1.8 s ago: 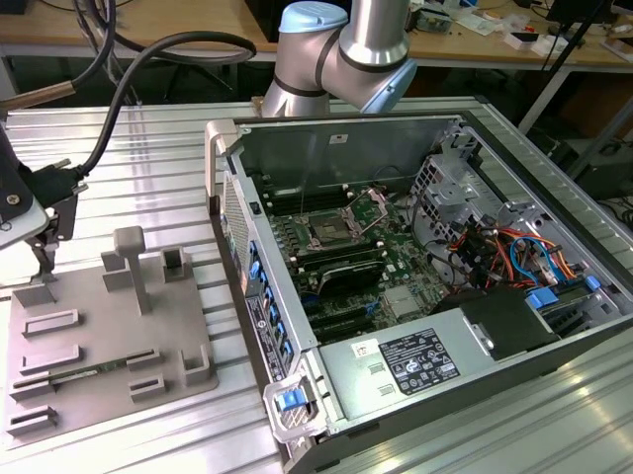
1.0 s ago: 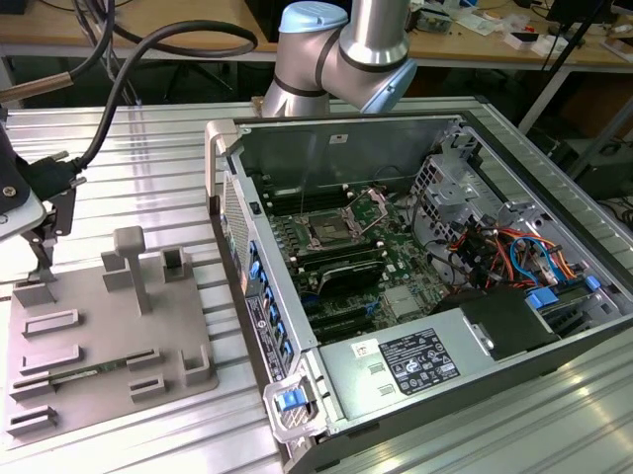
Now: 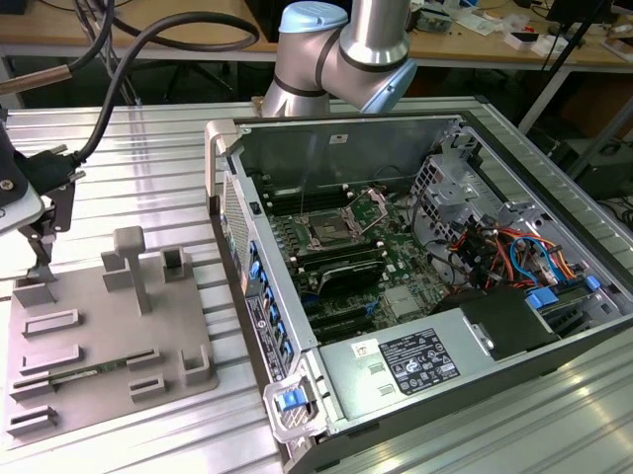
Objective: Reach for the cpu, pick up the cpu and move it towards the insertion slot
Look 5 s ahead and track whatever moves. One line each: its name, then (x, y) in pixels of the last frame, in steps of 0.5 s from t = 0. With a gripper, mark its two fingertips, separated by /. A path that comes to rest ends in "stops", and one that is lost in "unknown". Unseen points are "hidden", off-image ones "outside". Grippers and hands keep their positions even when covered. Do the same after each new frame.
silver square CPU chip: (6, 256) (6, 253) (6, 250) (4, 245) (2, 241) (1, 239) (0, 237) (4, 236) (8, 236) (13, 235) (17, 234)
gripper: (45, 260)/outside (44, 258)/outside (45, 257)/outside (43, 247)/outside (42, 245)/outside (41, 243)/outside (41, 241)/outside (40, 241)/outside (43, 240)/outside (53, 239)/outside (57, 239)/outside

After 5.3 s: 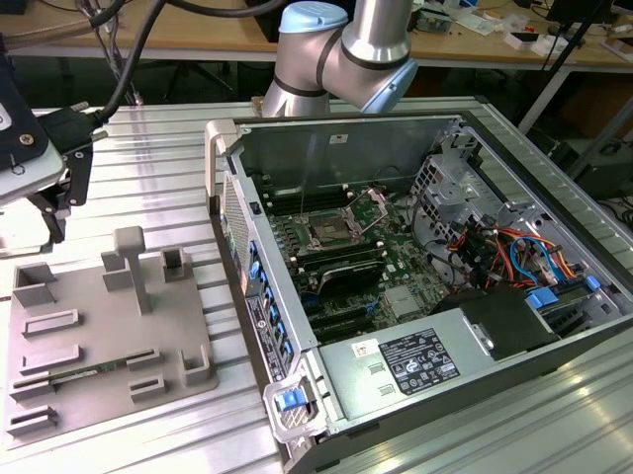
silver square CPU chip: (19, 233) (16, 230) (16, 228) (20, 227) (23, 226) (28, 226) (34, 225) (39, 225) (45, 224) (49, 223) (54, 221)
gripper: (58, 238)/outside (56, 235)/outside (55, 232)/outside (55, 232)/outside (62, 231)/outside (69, 230)/(7, 237) (73, 230)/(11, 237) (77, 229)/(15, 236) (82, 228)/(20, 235) (87, 228)/(26, 235) (88, 226)/(27, 233)

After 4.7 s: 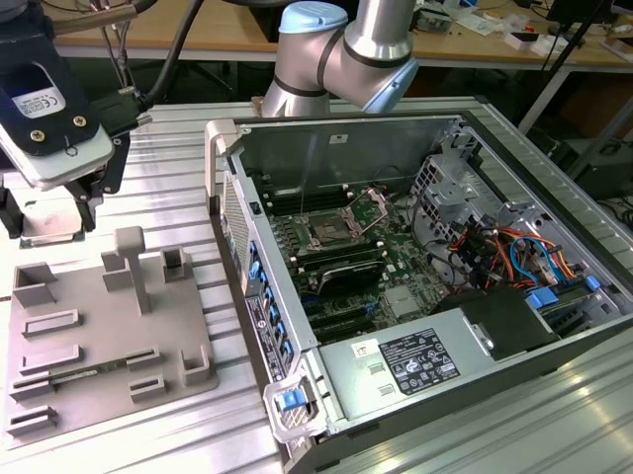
silver square CPU chip: (51, 222) (56, 221) (60, 219) (65, 217) (69, 216) (79, 214) (89, 212) (96, 211) (104, 210) (113, 208) (124, 207)
gripper: (87, 227)/(27, 234) (88, 225)/(27, 232) (89, 223)/(27, 230) (93, 222)/(32, 229) (101, 221)/(41, 227) (114, 219)/(55, 226) (122, 218)/(63, 225) (128, 217)/(70, 224) (136, 216)/(79, 223) (142, 216)/(86, 222) (151, 214)/(96, 220)

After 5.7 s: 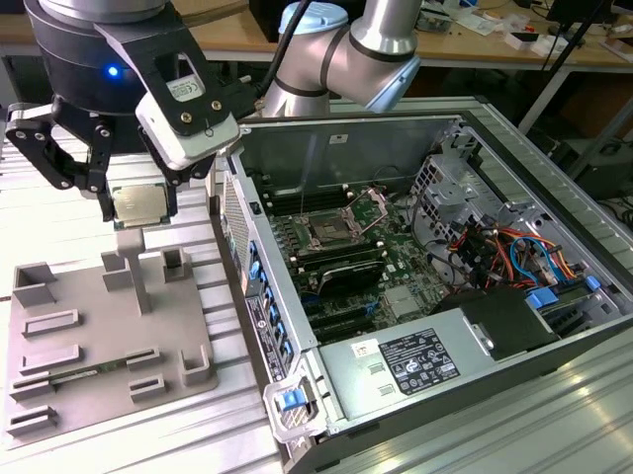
silver square CPU chip: (139, 205) (148, 205) (154, 204) (159, 203) (163, 203) (168, 202) (174, 201) (182, 200) (188, 200) stops
gripper: (167, 212)/(113, 218) (176, 211)/(123, 217) (180, 211)/(128, 216) (186, 210)/(134, 216) (190, 209)/(138, 215) (193, 209)/(142, 215) (200, 208)/(149, 214) (207, 207)/(157, 213) (213, 206)/(164, 212) stops

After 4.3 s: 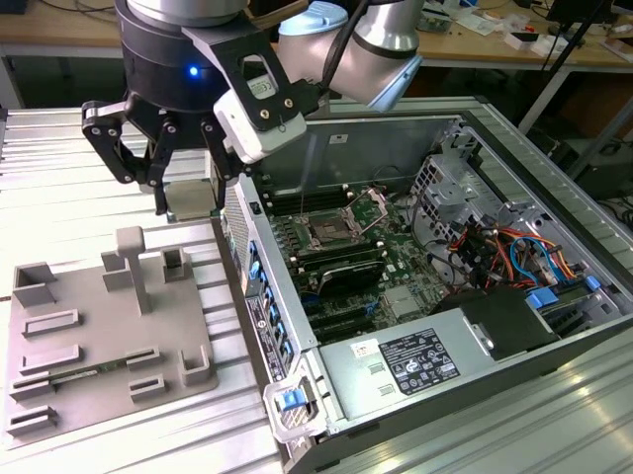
silver square CPU chip: (191, 199) (192, 199) (192, 199) (195, 199) (201, 199) (206, 198) (212, 198) (218, 198) (226, 197) (234, 197) (242, 196)
gripper: (215, 206)/(166, 212) (216, 206)/(167, 211) (216, 206)/(167, 211) (218, 206)/(169, 211) (225, 206)/(177, 211) (229, 205)/(181, 210) (233, 205)/(186, 210) (240, 204)/(193, 209) (246, 204)/(199, 209) (255, 203)/(209, 208) (262, 203)/(217, 208)

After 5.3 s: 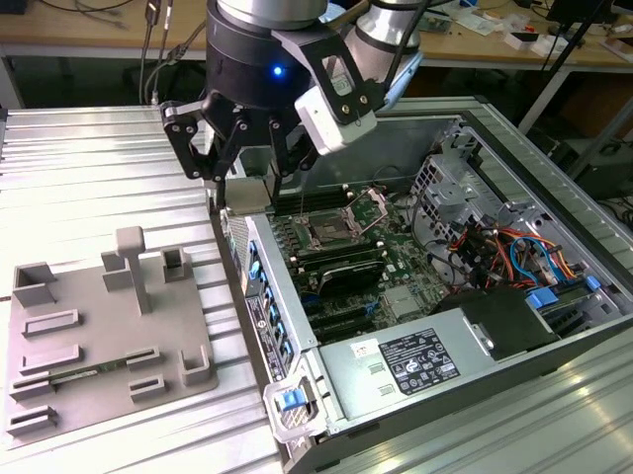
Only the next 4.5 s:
silver square CPU chip: (246, 196) (251, 196) (254, 196) (256, 195) (258, 195) (260, 195) (262, 195) (264, 195) (270, 195) (276, 194)
gripper: (267, 202)/(223, 207) (272, 202)/(228, 207) (274, 202)/(230, 207) (276, 202)/(232, 207) (277, 202)/(233, 207) (278, 202)/(234, 207) (281, 202)/(237, 206) (282, 202)/(239, 206) (287, 201)/(244, 206) (294, 201)/(252, 205)

